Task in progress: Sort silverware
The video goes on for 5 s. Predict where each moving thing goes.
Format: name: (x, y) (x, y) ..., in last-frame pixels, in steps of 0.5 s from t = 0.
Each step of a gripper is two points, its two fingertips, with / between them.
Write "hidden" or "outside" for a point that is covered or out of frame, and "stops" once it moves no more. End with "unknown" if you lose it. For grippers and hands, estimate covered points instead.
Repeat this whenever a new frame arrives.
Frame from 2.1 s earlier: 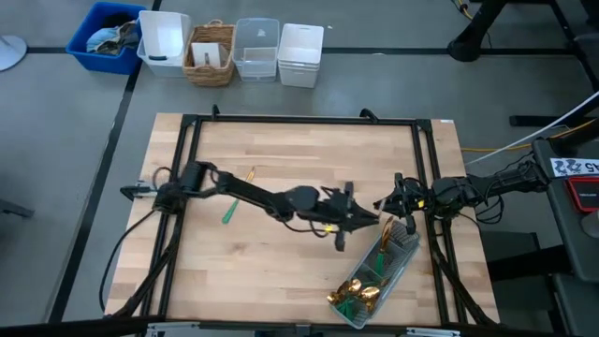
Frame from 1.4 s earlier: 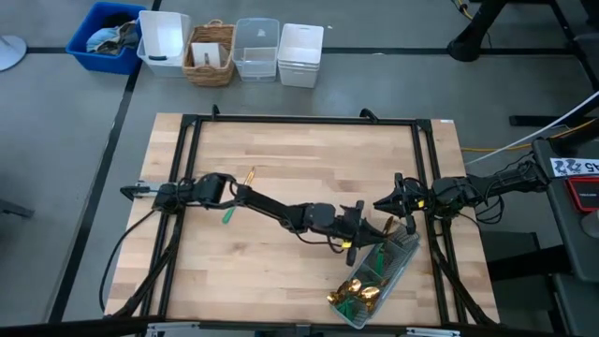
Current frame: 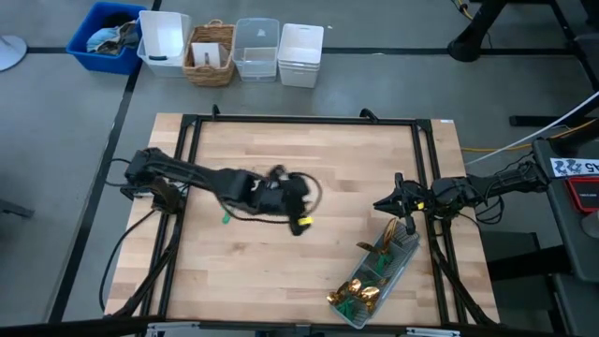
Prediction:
gold knife with green handle: (239, 196) (239, 196) (239, 196) (239, 196) (239, 196) (239, 196) (240, 196) (241, 197) (241, 197) (255, 194) (280, 188)
robot's left gripper: (309, 191)/(313, 200) (243, 182)/(249, 188) (232, 196)/(237, 203) (234, 193)/(239, 199) (235, 194)/(240, 199) (236, 195)/(242, 199) (240, 200)/(242, 201) (240, 197)/(242, 199) (241, 201)/(243, 202) (250, 201)/(252, 202) (280, 194)/(281, 195)
robot's right gripper: (374, 208)/(374, 205) (374, 208)/(374, 205) (387, 205)/(386, 202) stops

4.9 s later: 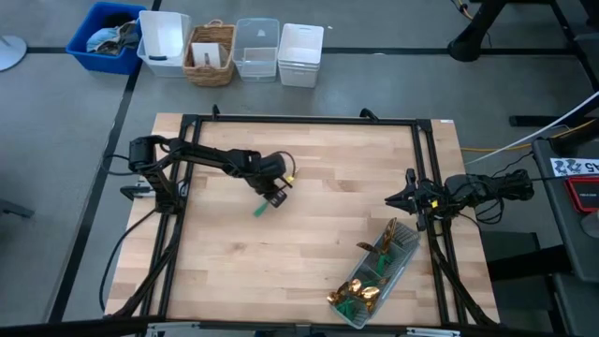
gold knife with green handle: (274, 191) (305, 178) (323, 173) (353, 189) (378, 223) (385, 240) stops
robot's left gripper: (274, 196)/(275, 197) (303, 184)/(304, 185) (330, 173)/(330, 174) (351, 195)/(351, 197) (386, 229)/(385, 232) (383, 243)/(382, 245) (382, 244)/(381, 250) (381, 234)/(378, 244) (324, 211)/(321, 222) (260, 194)/(259, 204) (239, 177)/(239, 186)

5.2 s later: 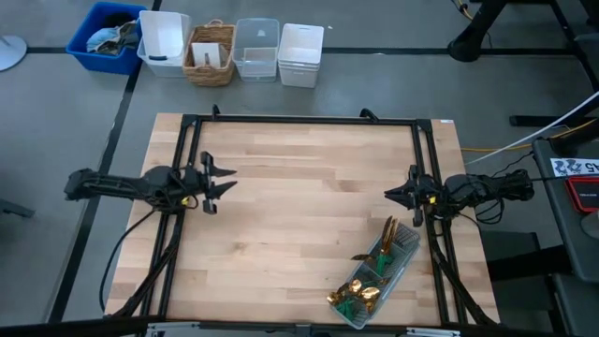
robot's right gripper: (385, 196)/(385, 194) (387, 193)/(386, 190) (386, 194)/(386, 192) (388, 200)/(387, 197) (393, 212)/(391, 209) (389, 212)/(387, 209) (379, 211)/(378, 209) stops

